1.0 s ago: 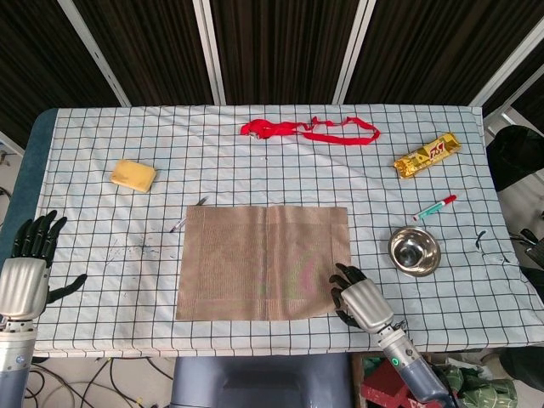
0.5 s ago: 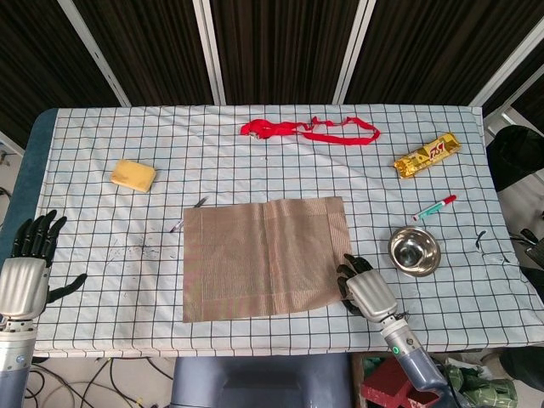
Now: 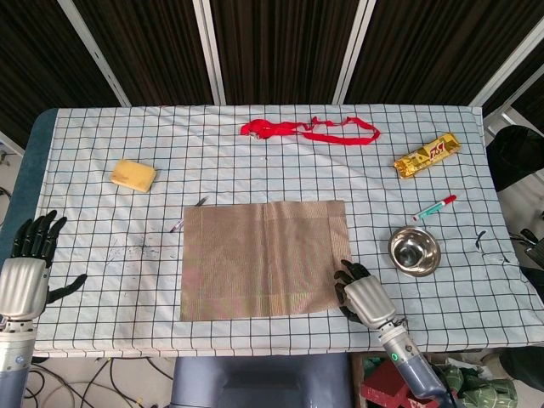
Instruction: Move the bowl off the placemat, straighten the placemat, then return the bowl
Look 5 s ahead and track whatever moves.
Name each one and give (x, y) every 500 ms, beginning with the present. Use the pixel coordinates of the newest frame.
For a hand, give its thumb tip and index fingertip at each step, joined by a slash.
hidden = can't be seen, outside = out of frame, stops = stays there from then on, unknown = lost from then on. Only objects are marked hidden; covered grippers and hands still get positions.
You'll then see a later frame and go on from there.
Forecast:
steel bowl: (415, 252) (415, 252) (415, 252) (415, 252) (415, 250) (417, 246) (420, 238) (412, 235) (401, 239) (379, 238) (334, 241)
right robot hand: (338, 286)/(336, 275) (346, 307)/(335, 275) (356, 313)/(342, 267) (380, 285)/(376, 255) (400, 273)/(406, 243) (415, 267)/(426, 236) (422, 259)/(432, 237) (413, 253)/(428, 235) (405, 249)/(408, 236) (388, 246)/(385, 236) (346, 250)/(343, 240)

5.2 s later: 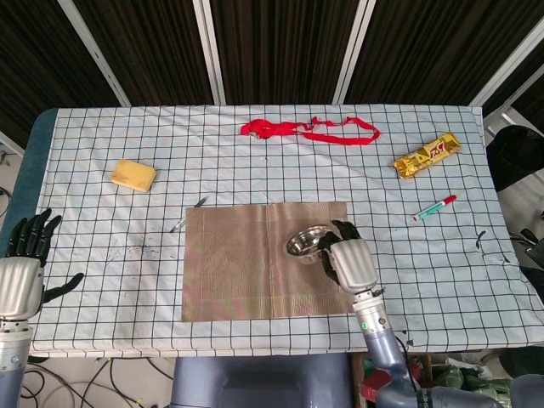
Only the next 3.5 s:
steel bowl: (311, 244) (278, 261) (266, 254) (269, 251) (268, 258) (262, 262) stops
right robot hand: (325, 253)/(320, 243) (284, 256)/(279, 248) (273, 251)/(269, 242) (279, 252)/(276, 241) (293, 271)/(289, 245) (325, 287)/(321, 244) (382, 287)/(377, 237) (414, 286)/(409, 229)

